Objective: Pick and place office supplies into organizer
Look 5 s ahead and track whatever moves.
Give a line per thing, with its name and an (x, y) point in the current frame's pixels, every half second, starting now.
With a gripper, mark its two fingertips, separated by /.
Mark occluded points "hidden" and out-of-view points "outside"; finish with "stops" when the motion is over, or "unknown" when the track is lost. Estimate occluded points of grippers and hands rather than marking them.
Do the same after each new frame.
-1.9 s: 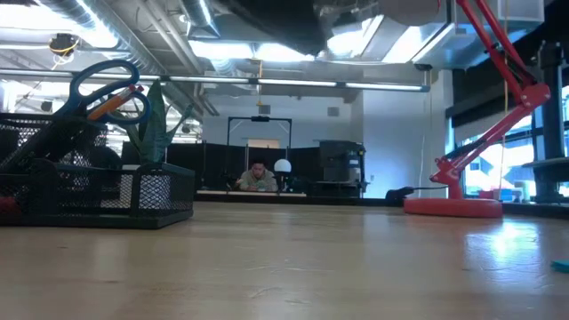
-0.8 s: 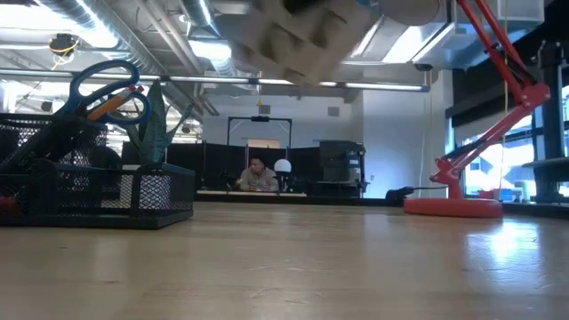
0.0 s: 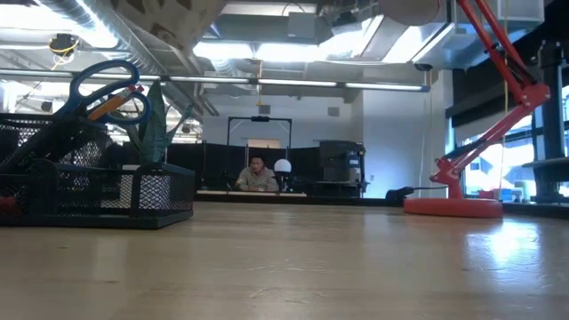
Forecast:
blue sticky note pad with patterned back: (167, 5) (154, 4) (146, 3) (139, 10) (141, 80) (144, 119) (136, 142) (114, 159) (92, 176) (81, 192) (88, 204)
black mesh desk organizer: (91, 176) (91, 176) (91, 176) (91, 176) (91, 176) (91, 176) (89, 176) (84, 176) (79, 177) stops
robot's left gripper: outside outside outside outside (106, 83)/(105, 83) (92, 119)/(92, 119) (99, 135)/(98, 136) (92, 170)/(91, 171) (84, 175)/(81, 182) (79, 156)/(69, 170) (60, 98)/(43, 103)
robot's right gripper: outside outside outside outside outside (305, 1)/outside (304, 1)/outside (304, 0)/outside (304, 2)/outside (305, 2)/outside (315, 5)/outside

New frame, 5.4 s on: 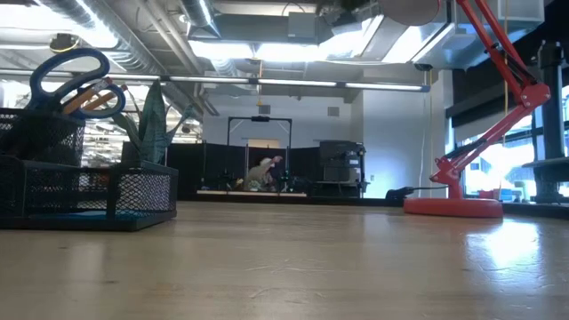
robot's left gripper: outside outside outside outside (128, 36)/(125, 32) (145, 61)/(145, 58) (152, 78)/(154, 77) (154, 100)/(156, 98) stops
robot's right gripper: (347, 15)/(350, 8) outside outside (422, 15)/(413, 30) (428, 63)/(424, 72) (434, 61)/(431, 70) (434, 62)/(431, 70) (433, 70)/(430, 78) (433, 75)/(430, 82) (433, 72)/(430, 77) (433, 93)/(432, 97)

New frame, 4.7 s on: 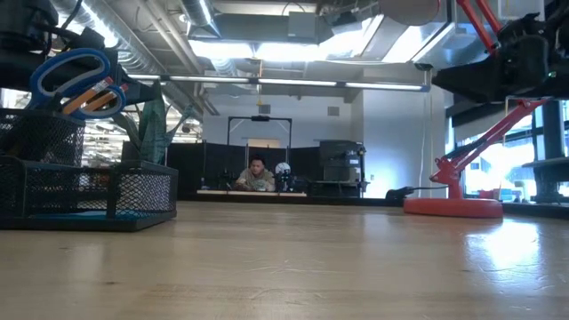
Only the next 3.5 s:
robot's right gripper: (438, 73)/(432, 78) (432, 101)/(431, 105) stops

